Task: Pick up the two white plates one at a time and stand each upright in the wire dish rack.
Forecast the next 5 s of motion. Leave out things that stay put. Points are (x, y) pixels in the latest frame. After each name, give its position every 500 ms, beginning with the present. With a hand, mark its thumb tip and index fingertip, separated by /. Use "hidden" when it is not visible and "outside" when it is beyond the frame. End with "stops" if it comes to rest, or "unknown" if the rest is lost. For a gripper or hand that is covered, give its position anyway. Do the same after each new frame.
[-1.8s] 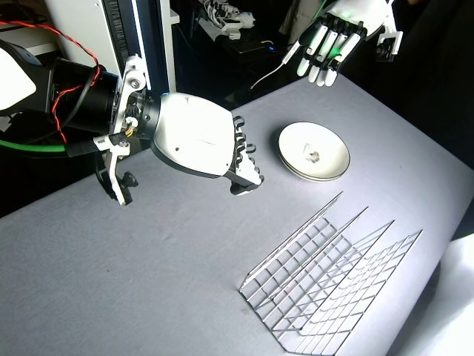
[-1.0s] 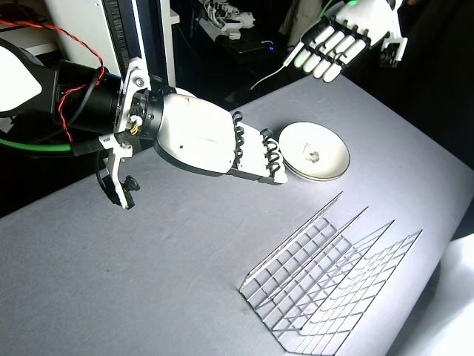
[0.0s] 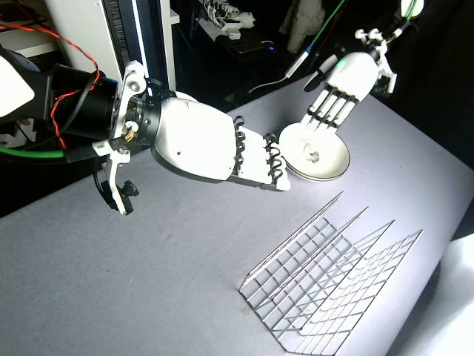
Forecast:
left robot hand: (218, 121)/(276, 150) (217, 120)/(276, 147) (236, 120)/(304, 137) (247, 133)/(305, 141) (256, 147)/(308, 145) (254, 158)/(318, 144) (252, 178)/(322, 142) (257, 179)/(320, 139) (264, 177)/(315, 140) (269, 177)/(315, 143) (271, 180)/(315, 149)
right robot hand: (306, 90)/(301, 128) (306, 96)/(302, 133) (310, 99)/(309, 137) (309, 100)/(309, 139) (303, 104)/(304, 142) (288, 107)/(294, 136) stops

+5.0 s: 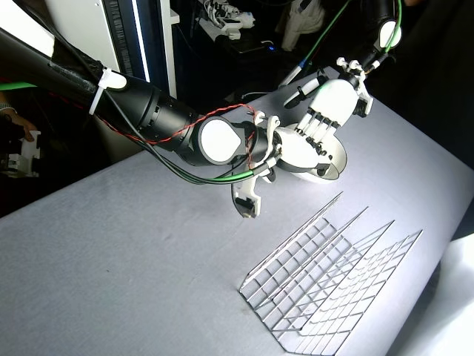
white plate with dark rim: (307, 153) (307, 153) (307, 153) (306, 151) (307, 148) (313, 145) (321, 145) (336, 135) (350, 139) (366, 156) (375, 182)
left robot hand: (271, 180)/(315, 149) (273, 182)/(317, 152) (280, 179)/(314, 154) (287, 170)/(311, 152) (292, 163)/(314, 148) (298, 158)/(322, 142) (305, 154)/(333, 136) (322, 140)/(350, 127) (336, 139)/(366, 130) (353, 151)/(384, 145) (364, 175)/(396, 170)
right robot hand: (287, 107)/(294, 135) (287, 107)/(294, 135) (287, 107)/(294, 135) (289, 105)/(298, 132) (299, 101)/(310, 133) (316, 101)/(333, 139) (331, 97)/(348, 142) (331, 97)/(348, 142) (330, 97)/(347, 142) (327, 98)/(343, 143) (322, 101)/(336, 145)

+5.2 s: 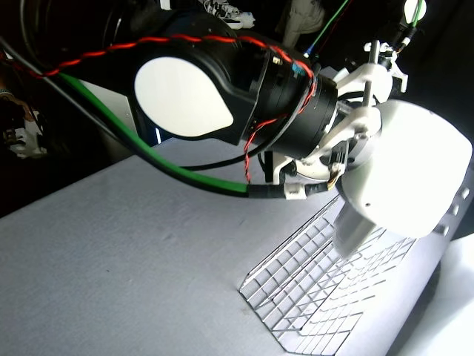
white plate with dark rim: (377, 194) (358, 234) (331, 257) (310, 263) (310, 263) (311, 253) (309, 254) (307, 264) (307, 268) stops
wire dish rack: (329, 277) (329, 277) (327, 274) (313, 263) stops
left robot hand: (366, 186)/(398, 182) (349, 225)/(381, 222) (320, 245)/(351, 242) (303, 252)/(332, 248) (303, 251)/(332, 247) (304, 238)/(335, 232) (301, 236)/(337, 230) (296, 234)/(360, 231) (308, 211)/(399, 203) (315, 166)/(412, 143) (294, 147)/(382, 107)

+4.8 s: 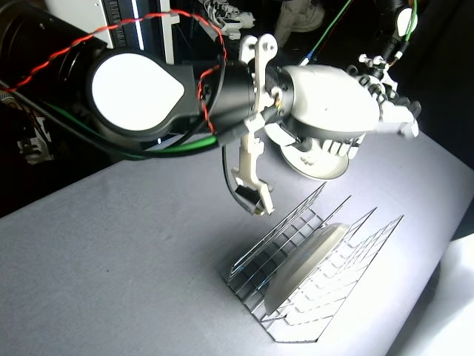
white plate with dark rim: (313, 151) (321, 149) (326, 148) (326, 148) (326, 148) (326, 149) (327, 148) (325, 149) (321, 150) (319, 151) (324, 144)
left robot hand: (304, 147)/(400, 108) (278, 147)/(355, 106) (268, 154)/(324, 114) (281, 161)/(324, 125) (291, 165)/(326, 134) (296, 170)/(327, 142) (306, 169)/(330, 144) (309, 166)/(330, 144) (305, 165)/(327, 146) (304, 164)/(327, 146) (310, 152)/(335, 138)
right robot hand: (314, 108)/(325, 149) (311, 107)/(326, 149) (309, 106)/(326, 149) (308, 106)/(326, 149) (308, 106)/(326, 149) (309, 105)/(326, 149) (309, 105)/(326, 149) (312, 105)/(331, 149) (319, 105)/(337, 150) (328, 105)/(350, 149) (335, 104)/(359, 149)

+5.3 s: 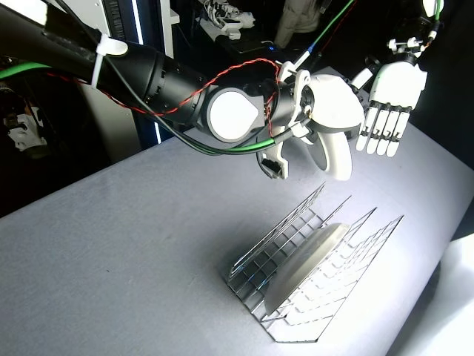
white plate with dark rim: (307, 268) (307, 268) (307, 268) (307, 268) (307, 268) (306, 270) (301, 276) (299, 283) stops
white plate with dark rim: (330, 137) (342, 136) (354, 135) (361, 138) (347, 163) (334, 187) (321, 201) (309, 204) stops
left robot hand: (316, 142)/(343, 131) (329, 137)/(357, 127) (342, 132)/(370, 124) (349, 132)/(379, 126) (336, 156)/(365, 149) (323, 178)/(352, 171) (308, 192)/(337, 185) (297, 194)/(335, 188) (298, 185)/(359, 176) (305, 167)/(387, 151) (301, 145)/(362, 131)
right robot hand: (337, 104)/(360, 149) (337, 104)/(360, 149) (336, 104)/(359, 149) (336, 105)/(359, 149) (335, 105)/(358, 149) (334, 106)/(357, 149) (331, 106)/(354, 150) (330, 106)/(352, 149) (330, 106)/(352, 149) (330, 105)/(351, 149) (327, 92)/(344, 131)

